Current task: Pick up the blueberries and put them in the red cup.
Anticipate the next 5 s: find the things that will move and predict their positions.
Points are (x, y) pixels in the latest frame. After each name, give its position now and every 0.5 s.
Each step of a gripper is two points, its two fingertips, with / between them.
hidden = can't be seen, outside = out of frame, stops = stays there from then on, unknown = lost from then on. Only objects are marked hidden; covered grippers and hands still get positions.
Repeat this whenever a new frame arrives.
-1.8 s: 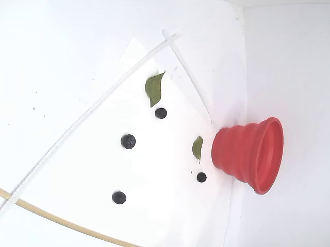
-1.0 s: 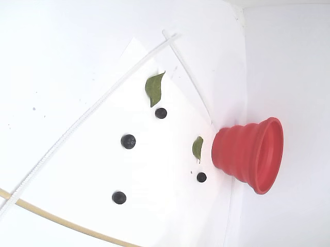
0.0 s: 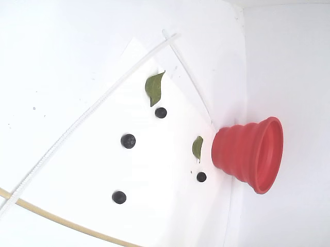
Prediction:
black gripper with pink tips: outside outside outside outside (193, 246)/(198, 244) (173, 241)/(190, 239) (150, 233)/(173, 231) (132, 227)/(158, 225) (119, 219)/(147, 217) (113, 207)/(141, 205) (105, 200)/(133, 198)

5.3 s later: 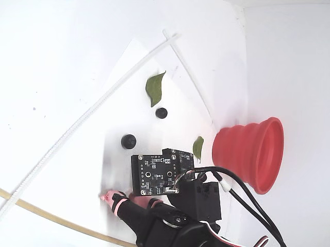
black gripper with pink tips: (102, 198)/(130, 196) (98, 195)/(126, 195) (101, 196)/(125, 195) (108, 195)/(129, 194) (134, 188)/(153, 188) (159, 181)/(178, 182) (180, 180)/(197, 181) (206, 176)/(219, 180) (243, 168)/(253, 174) (267, 166)/(273, 172) (277, 165)/(281, 173)

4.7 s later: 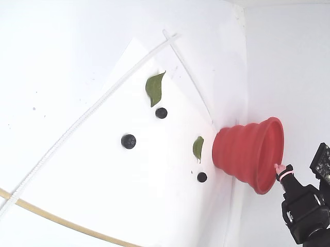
black gripper with pink tips: (275, 166)/(280, 172) (278, 165)/(282, 174) (275, 160)/(280, 172) (271, 151)/(277, 164) (259, 143)/(268, 156) (234, 138)/(249, 151) (211, 140)/(230, 149) (187, 144)/(210, 150) (163, 147)/(189, 152) (139, 147)/(167, 151) (125, 148)/(153, 152)

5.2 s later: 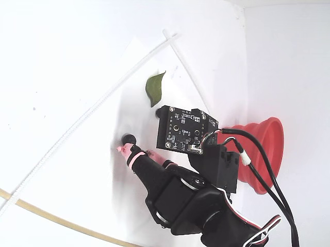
dark blueberry: (128, 142) (128, 142) (128, 142) (129, 142) (135, 144) (139, 146) hidden hidden hidden hidden hidden
black gripper with pink tips: (120, 149)/(147, 153) (113, 143)/(141, 148) (111, 135)/(139, 141) (110, 136)/(136, 140) (117, 138)/(141, 142) (128, 140)/(150, 144) (158, 140)/(177, 145) (186, 141)/(202, 146) (206, 144)/(220, 150) (227, 147)/(239, 154) (247, 150)/(256, 158)

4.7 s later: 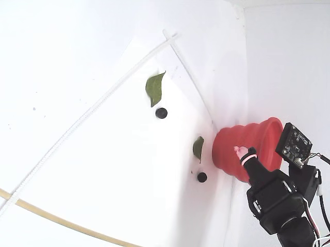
black gripper with pink tips: (236, 149)/(246, 156) (255, 150)/(262, 160) (274, 152)/(279, 163) (275, 150)/(280, 163) (272, 148)/(277, 162) (265, 140)/(272, 156) (253, 130)/(263, 147) (234, 123)/(247, 139) (219, 117)/(235, 131) (192, 119)/(211, 129) (173, 121)/(194, 129)

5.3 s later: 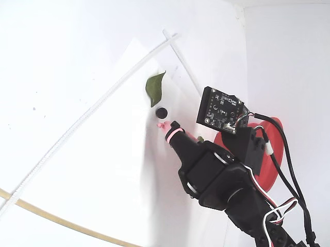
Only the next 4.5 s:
large green leaf: (154, 89) (154, 89) (154, 89) (156, 79) (158, 73) stops
black gripper with pink tips: (159, 125)/(181, 132) (158, 114)/(180, 121) (155, 104)/(177, 112) (150, 105)/(172, 112) (147, 105)/(168, 111) (147, 106)/(167, 111) (153, 111)/(171, 117) (170, 119)/(186, 125) (194, 123)/(207, 130) (208, 126)/(220, 133)

